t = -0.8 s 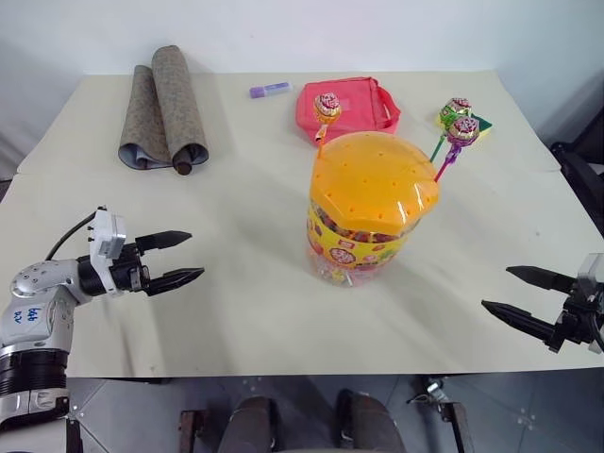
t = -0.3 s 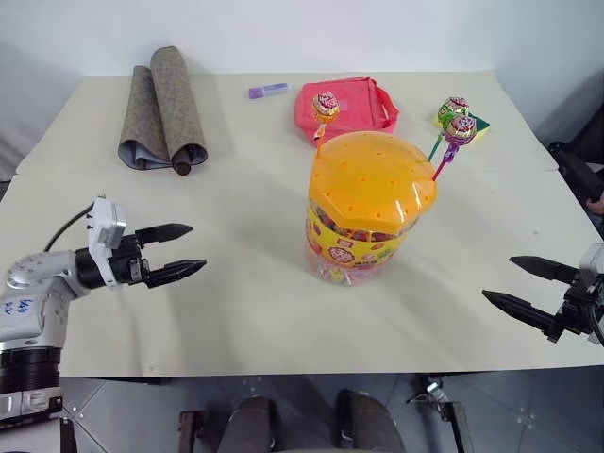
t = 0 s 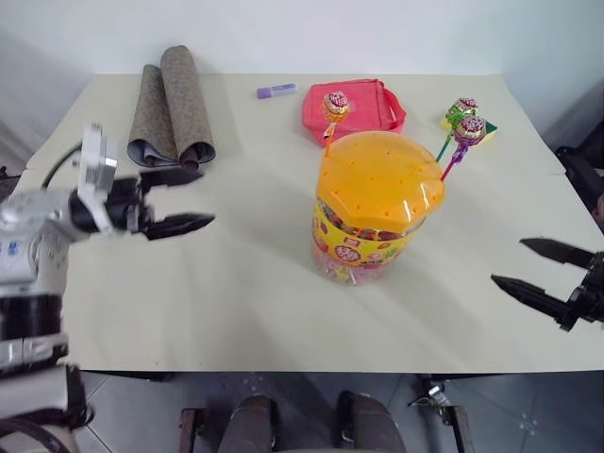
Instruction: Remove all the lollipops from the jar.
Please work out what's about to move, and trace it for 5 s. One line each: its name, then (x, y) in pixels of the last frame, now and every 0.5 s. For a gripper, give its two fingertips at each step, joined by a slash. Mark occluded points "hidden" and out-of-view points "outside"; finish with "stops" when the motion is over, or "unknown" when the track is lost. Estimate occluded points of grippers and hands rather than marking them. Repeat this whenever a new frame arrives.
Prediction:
orange lollipop: (325, 119) (325, 119) (325, 118) (319, 84) (289, 56) (181, 222) (164, 251) stops
left gripper: (204, 174)/(216, 217) (256, 150)/(265, 184) (308, 127)/(315, 150) (324, 80)/(331, 95) (291, 49)/(298, 57) (183, 215)/(187, 219) (175, 246)/(179, 250) (177, 209)/(182, 214) (207, 143)/(214, 179) (211, 139)/(205, 190) (205, 145)/(197, 194)
right gripper: (519, 241)/(491, 277) (537, 224)/(503, 262) (554, 207)/(515, 247) (558, 199)/(518, 241) (545, 201)/(509, 246) (504, 202)/(477, 246) (498, 196)/(472, 239) (515, 191)/(486, 236) (488, 155)/(452, 198) (456, 154)/(418, 187) (438, 149)/(429, 158)

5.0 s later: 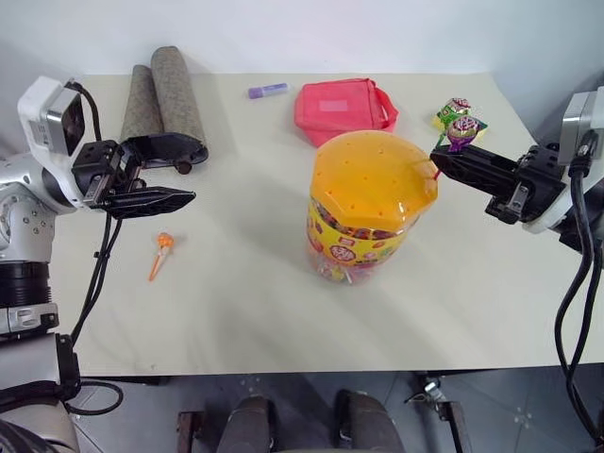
purple lollipop: (458, 142) (483, 175) (508, 209) (510, 241) (471, 238) (452, 228) stops
green lollipop: (450, 121) (450, 121) (450, 121) (450, 121) (450, 121) (450, 121) (450, 121) (448, 119) (453, 71) (527, 156) (544, 231)
left gripper: (205, 145)/(196, 194) (206, 153)/(199, 201) (206, 160)/(201, 207) (200, 151)/(196, 201) (194, 137)/(189, 192) (196, 136)/(190, 190) (204, 134)/(197, 189) (203, 135)/(195, 192) (202, 136)/(194, 194) (202, 144)/(193, 200) (201, 154)/(192, 209)
right gripper: (437, 149)/(429, 156) (465, 181)/(458, 186) (493, 212)/(487, 216) (499, 243)/(494, 245) (496, 260)/(474, 267) (521, 227)/(482, 245) (493, 142)/(456, 171) (437, 117)/(416, 141) (430, 74)/(420, 85) (508, 156)/(502, 162) (532, 229)/(526, 232)

